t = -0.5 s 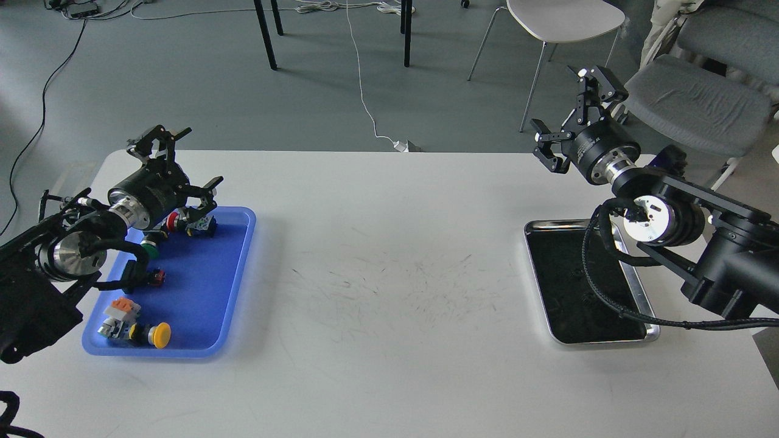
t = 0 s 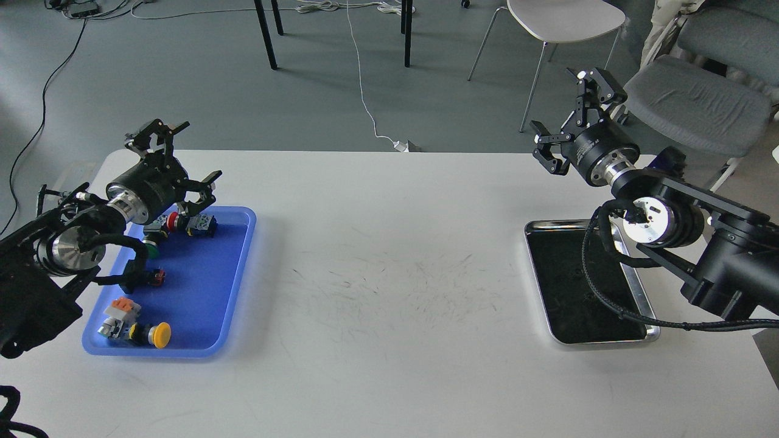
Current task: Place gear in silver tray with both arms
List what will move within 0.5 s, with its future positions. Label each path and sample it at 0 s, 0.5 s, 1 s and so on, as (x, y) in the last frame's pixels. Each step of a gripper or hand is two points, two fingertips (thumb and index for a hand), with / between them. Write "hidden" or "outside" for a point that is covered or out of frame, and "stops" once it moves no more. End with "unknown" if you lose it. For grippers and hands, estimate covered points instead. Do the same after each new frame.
left black robot hand: (220, 172)/(189, 123) (213, 119)/(174, 66)
robot's left gripper: (182, 126)/(215, 169) (172, 71)/(208, 119)

